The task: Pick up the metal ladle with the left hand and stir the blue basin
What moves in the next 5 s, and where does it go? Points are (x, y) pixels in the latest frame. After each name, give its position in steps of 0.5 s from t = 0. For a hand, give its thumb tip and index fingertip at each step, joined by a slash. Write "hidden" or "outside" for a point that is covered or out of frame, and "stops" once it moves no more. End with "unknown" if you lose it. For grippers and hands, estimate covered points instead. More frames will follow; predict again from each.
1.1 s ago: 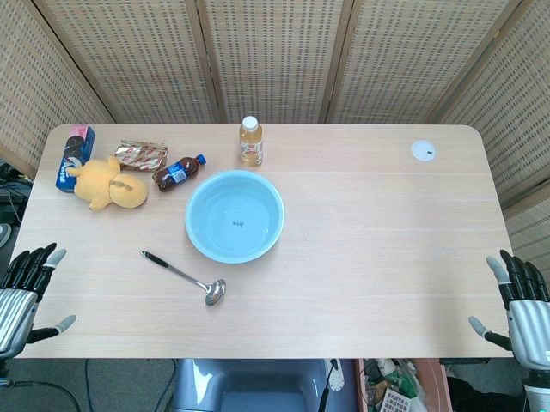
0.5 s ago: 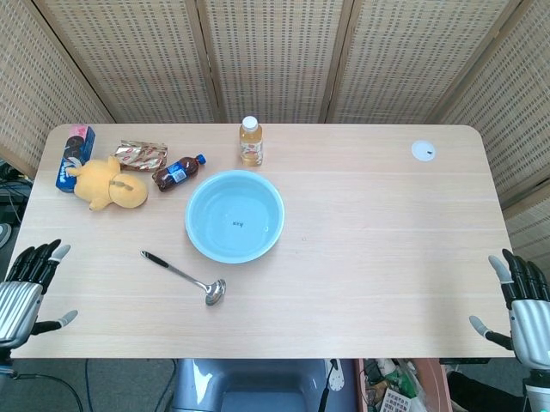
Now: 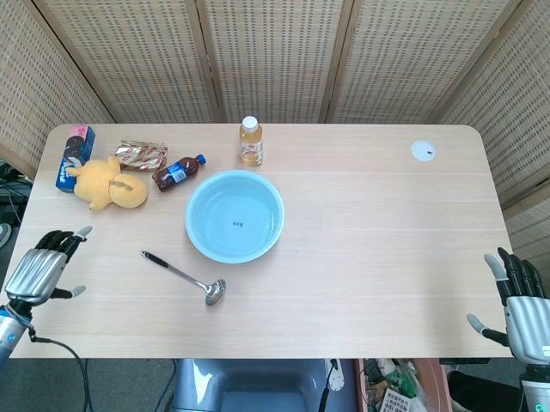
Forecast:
metal ladle with black handle: (187, 277) (187, 277) (187, 277) (187, 277) (187, 277) (187, 277) (187, 278) (185, 279) (187, 274) (198, 250) (197, 204)
left robot hand: (84, 288)/(91, 227) (114, 279)/(136, 227) (136, 275)/(148, 251) (149, 267)/(158, 249) (156, 270)/(163, 254) (157, 269)/(164, 256) (157, 267)/(164, 258) (152, 266)/(158, 256) (152, 260)/(159, 250) (161, 236)/(167, 225) (159, 193)/(165, 181)

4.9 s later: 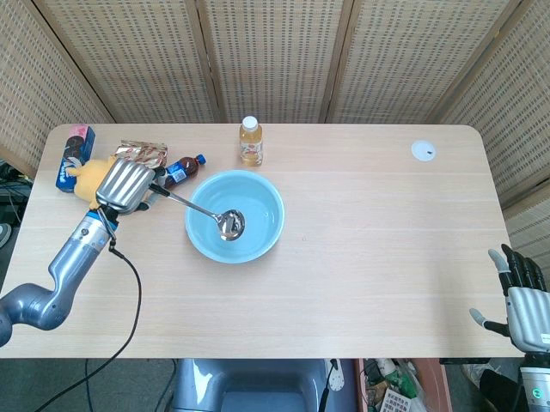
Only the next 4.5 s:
metal ladle with black handle: (194, 206) (207, 195) (223, 204) (229, 209) (231, 212) (228, 212) (230, 207) (228, 202) (222, 195) (218, 190)
left robot hand: (156, 196)/(162, 183) (170, 185)/(176, 173) (191, 189)/(196, 177) (199, 194)/(204, 182) (203, 197)/(208, 186) (204, 197)/(209, 186) (205, 193)/(211, 182) (199, 187)/(205, 176) (189, 180)/(196, 169) (182, 178)/(190, 166)
right robot hand: (471, 310)/(490, 251) (476, 308)/(497, 250) (485, 307)/(508, 249) (488, 306)/(513, 248) (490, 306)/(516, 247) (491, 306)/(517, 247) (490, 306)/(516, 247) (488, 306)/(514, 247) stops

